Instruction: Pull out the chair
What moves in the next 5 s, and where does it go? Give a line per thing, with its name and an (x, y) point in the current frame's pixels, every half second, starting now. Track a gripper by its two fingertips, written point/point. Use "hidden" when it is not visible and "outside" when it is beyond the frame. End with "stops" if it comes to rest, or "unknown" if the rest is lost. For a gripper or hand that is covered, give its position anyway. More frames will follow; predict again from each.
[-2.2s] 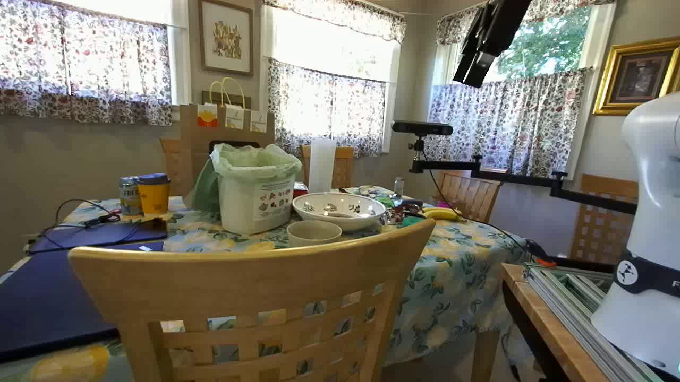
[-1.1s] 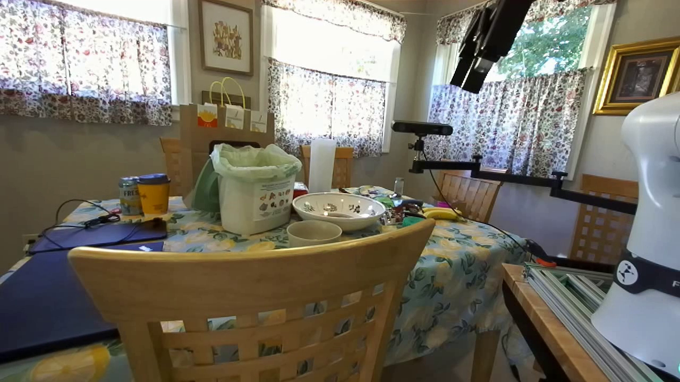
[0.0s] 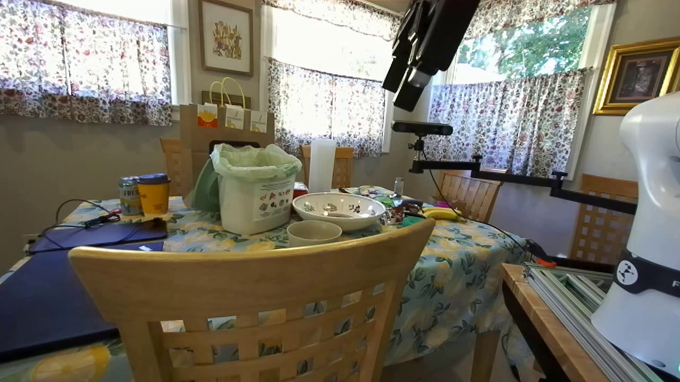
gripper: (388, 88)/(401, 106) (382, 92)/(393, 110) (339, 98)/(339, 116) (316, 134)/(312, 164) (315, 167)/(318, 208) (298, 184)/(296, 225) (295, 190)/(292, 231) (296, 199)/(294, 243) (285, 226)/(282, 277) (268, 234)/(260, 266) (261, 249)/(258, 264)

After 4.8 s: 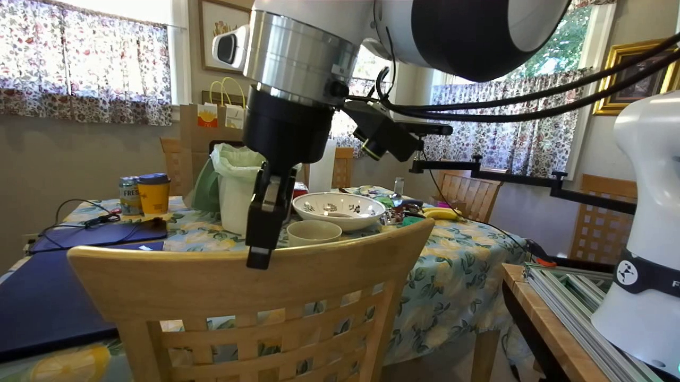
wooden lattice-back chair: (255, 306) (255, 307) (258, 313) (260, 323) (263, 319) stops
gripper: (262, 248)/(258, 265) (261, 251)/(258, 265) (260, 264)/(256, 278) (256, 285)/(250, 301) (249, 261)/(242, 274) (245, 261)/(235, 280) (256, 256)/(228, 305) (259, 248)/(226, 299) (249, 274)/(232, 300) (245, 281)/(234, 301) (245, 284)/(236, 304)

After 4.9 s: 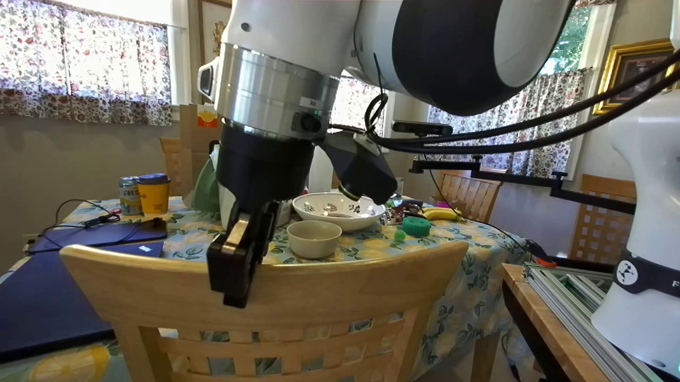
wooden lattice-back chair: (266, 315) (264, 319) (254, 326) (248, 333) (304, 336) (358, 338) (394, 335) (414, 335) (429, 340) (438, 343) (437, 341)
gripper: (246, 284)/(236, 303) (244, 292)/(238, 313) (243, 310)/(240, 334) (246, 321)/(248, 347) (256, 337)/(265, 366) (274, 357)/outside outside outside outside outside outside

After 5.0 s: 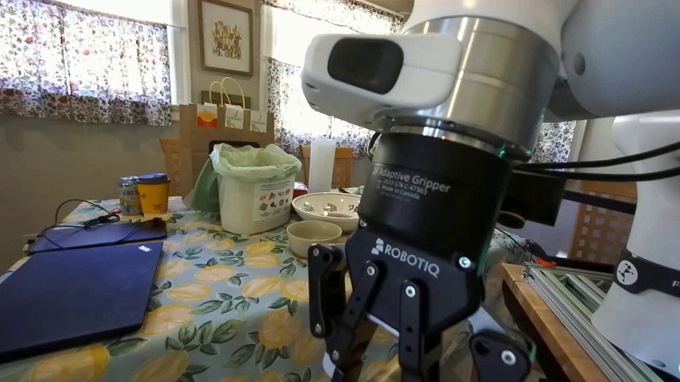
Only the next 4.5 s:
wooden lattice-back chair: (437, 341) (456, 338) (468, 334) (477, 333) (489, 331) stops
gripper: outside outside outside outside outside outside outside (341, 288)/outside (298, 206)/(397, 259) (297, 182)/(353, 221)

